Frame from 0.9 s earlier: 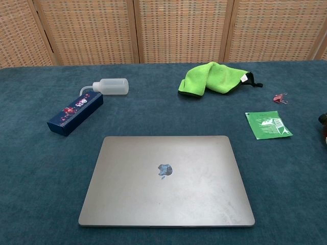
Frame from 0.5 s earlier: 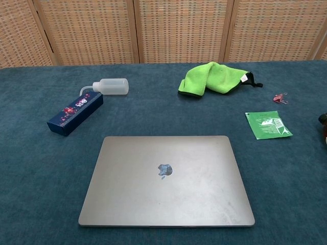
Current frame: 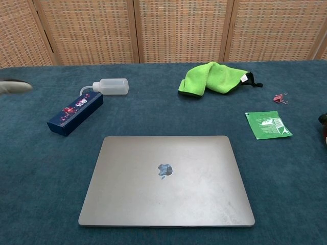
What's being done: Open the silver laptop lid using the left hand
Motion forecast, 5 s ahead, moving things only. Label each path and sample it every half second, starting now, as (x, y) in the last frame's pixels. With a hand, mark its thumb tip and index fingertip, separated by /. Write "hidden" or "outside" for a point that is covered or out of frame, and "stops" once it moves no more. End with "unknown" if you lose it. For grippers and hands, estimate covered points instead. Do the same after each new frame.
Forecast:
silver laptop: (167, 181) (167, 181) (167, 181) (167, 181) (168, 177) (171, 170) (173, 160) (174, 155) (174, 154) (172, 152) (170, 151)
left robot hand: (0, 156)/(31, 87) (69, 198)/(117, 128) (126, 229)/(183, 160) (153, 238)/(209, 174) (166, 227)/(214, 174) (171, 212)/(211, 167) (173, 181)/(209, 134) (176, 166)/(211, 119) (176, 157)/(209, 109) (174, 149)/(206, 103) (172, 144)/(202, 98)
right robot hand: outside outside outside outside outside outside outside (326, 130)/(319, 122) (326, 173)/(281, 164) (293, 187)/(247, 181) (269, 189)/(228, 184)

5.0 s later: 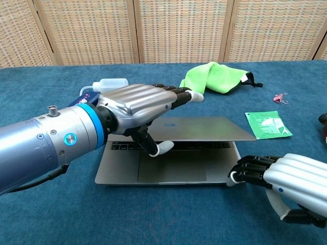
silver laptop: (170, 151) (171, 150) (171, 141) (171, 125) (171, 116) (171, 114) stops
left robot hand: (172, 144)/(202, 98) (163, 134)/(191, 89) (147, 111)/(171, 67) (128, 77)/(144, 36) (118, 62)/(129, 24) (117, 50)/(126, 12) (117, 47)/(124, 11) (116, 43)/(123, 7) outside outside outside
right robot hand: (269, 189)/(228, 184) (271, 190)/(232, 186) (273, 191)/(235, 187) (274, 191)/(236, 188) (273, 193)/(235, 189) (275, 194)/(236, 190) (276, 194)/(237, 190) (277, 193)/(237, 188) (304, 136)/(258, 131) outside outside

